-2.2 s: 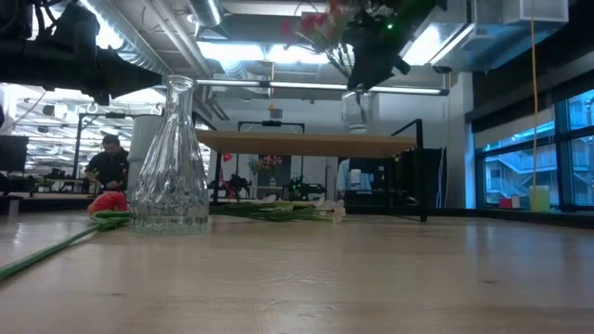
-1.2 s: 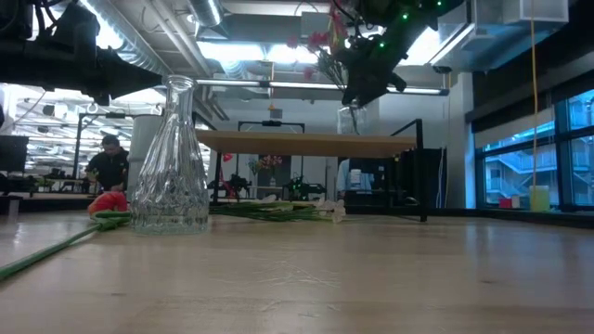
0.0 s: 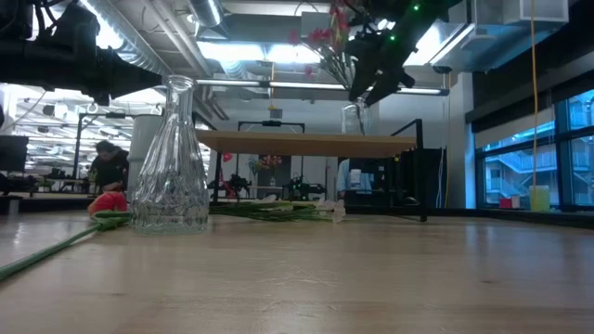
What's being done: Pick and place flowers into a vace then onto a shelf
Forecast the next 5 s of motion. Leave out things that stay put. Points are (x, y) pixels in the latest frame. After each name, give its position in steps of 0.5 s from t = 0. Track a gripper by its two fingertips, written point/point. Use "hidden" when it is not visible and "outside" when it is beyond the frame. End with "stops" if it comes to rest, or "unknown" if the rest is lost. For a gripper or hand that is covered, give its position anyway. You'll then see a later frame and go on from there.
robot's left gripper: (163, 82)/(163, 82) (163, 82)/(163, 81) (163, 80)/(163, 80) (163, 72)/(162, 68) (183, 47)/(179, 32) (236, 88)/(239, 77) (259, 143)/(268, 135) (239, 199)/(249, 197) (234, 195)/(243, 194) (230, 196)/(240, 194) (223, 197)/(238, 194)
robot's right gripper: (350, 102)/(364, 108) (357, 92)/(370, 98) (396, 65)/(409, 76) (376, 59)/(386, 78) (376, 62)/(387, 81) (388, 70)/(395, 88) (417, 72)/(421, 88) (423, 75)/(425, 90) stops

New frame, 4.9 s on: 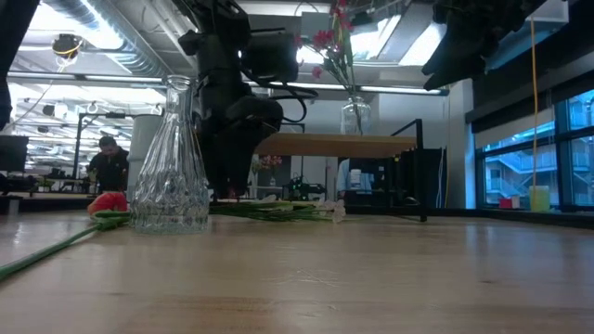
tapered cut-glass vase: (173, 167) (173, 167) (173, 167) (173, 167) (173, 167) (173, 167) (173, 167) (171, 167) (169, 168) (167, 168) (159, 168)
white flower sprig with long leaves: (260, 212) (260, 212) (260, 212) (273, 174) (283, 145) hidden hidden hidden hidden (180, 19) (179, 35)
robot's left gripper: (223, 197)/(238, 194) (239, 197)/(254, 196) (237, 220)/(253, 221) (240, 219)/(244, 220) (290, 118)/(291, 118) outside outside outside outside outside (195, 15)/(194, 14)
robot's right gripper: (423, 75)/(425, 90) (423, 76)/(424, 90) (424, 77)/(425, 90) (425, 77)/(425, 91) (429, 82)/(429, 94) (430, 82)/(430, 95) (420, 73)/(425, 90) (408, 59)/(414, 79) (403, 52)/(410, 74) (400, 46)/(407, 69) (400, 46)/(406, 69)

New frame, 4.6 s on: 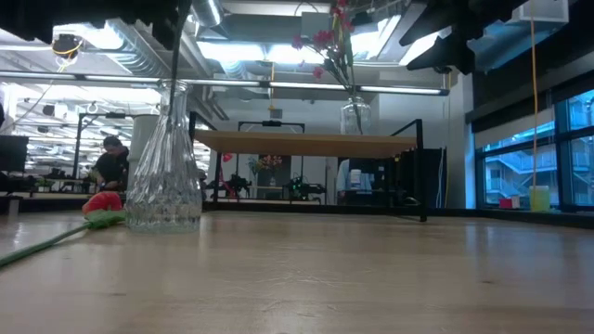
tapered cut-glass vase: (166, 168) (157, 168) (148, 169) (150, 169) (152, 169) (152, 169) (152, 169) (154, 169) (163, 169) (177, 170) (198, 171)
white flower sprig with long leaves: (180, 19) (179, 39) (178, 60) (178, 63) (178, 67) (177, 69) (177, 71) (179, 71) (186, 72) (198, 73) (219, 74)
robot's left gripper: outside (193, 26)/(192, 25) (186, 59)/(185, 59) (192, 65)/(186, 59) (195, 67)/(184, 55) (192, 75)/(180, 63) (170, 83)/(158, 71) (132, 130)/(121, 123) (125, 166)/(125, 166) (155, 167)/(155, 167) (151, 163)/(151, 163)
robot's right gripper: (400, 46)/(406, 69) (400, 46)/(406, 69) (399, 46)/(407, 69) (399, 46)/(407, 69) (400, 47)/(407, 70) (401, 49)/(408, 72) (401, 49)/(408, 72) (402, 49)/(408, 71) (402, 50)/(408, 71) (403, 50)/(407, 70) (415, 67)/(418, 84)

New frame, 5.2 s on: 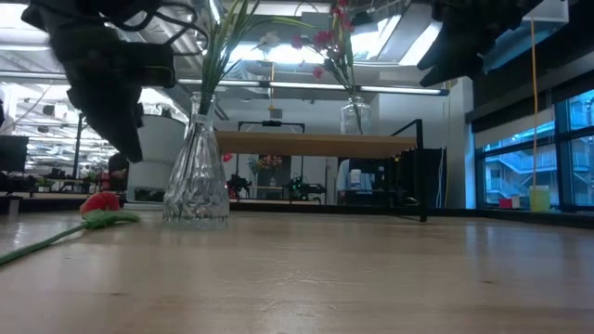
red tulip with green stem: (78, 225) (78, 225) (78, 225) (78, 225) (79, 225) (82, 223) (90, 213) (109, 184) (135, 101) hidden hidden
robot's left gripper: (139, 161)/(139, 161) (139, 155)/(139, 155) (141, 155)/(147, 150) (100, 172)/(120, 163) (90, 192)/(114, 187) (99, 216)/(124, 214) (114, 218)/(125, 217) (147, 190)/(148, 190) (166, 87)/(167, 86) outside outside

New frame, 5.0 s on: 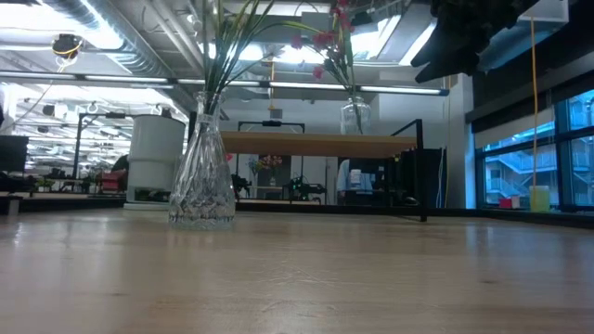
red tulip with green stem: hidden hidden (210, 2) (217, 12) (220, 29) (216, 32) (214, 38) (207, 41) (199, 45) (202, 51) (212, 56)
robot's left gripper: outside outside outside outside outside outside (226, 13)/outside (213, 13)/outside (191, 32)/(185, 11) (187, 26)/(180, 2) (184, 68)/(176, 52)

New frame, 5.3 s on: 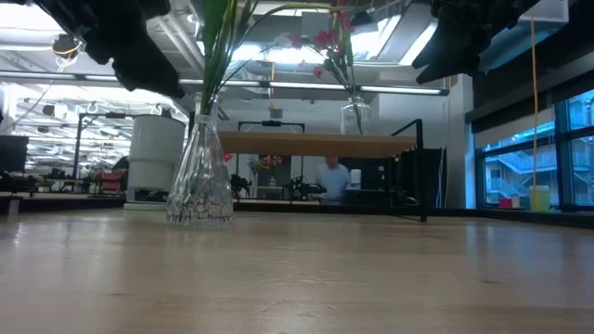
tapered cut-glass vase: (201, 171) (201, 171) (203, 171) (210, 168) (241, 126) (273, 68) (268, 91) (262, 110) stops
white flower sprig with long leaves: (220, 71) (220, 71) (222, 71) (230, 70) (247, 40) (268, 10) (275, 35) (274, 53) stops
red tulip with green stem: (212, 56) (212, 56) (213, 56) (223, 54) (241, 29) (264, 4) (270, 29) (271, 46) stops
robot's left gripper: (183, 95)/(177, 81) (192, 123)/(189, 114) (210, 128)/(212, 121) (223, 127)/(226, 122) (248, 86)/(253, 78) (270, 19)/(274, 13) (272, 71)/(276, 68) (266, 86)/(271, 84) (266, 87)/(271, 84) (264, 82)/(272, 78) (247, 76)/(256, 70)

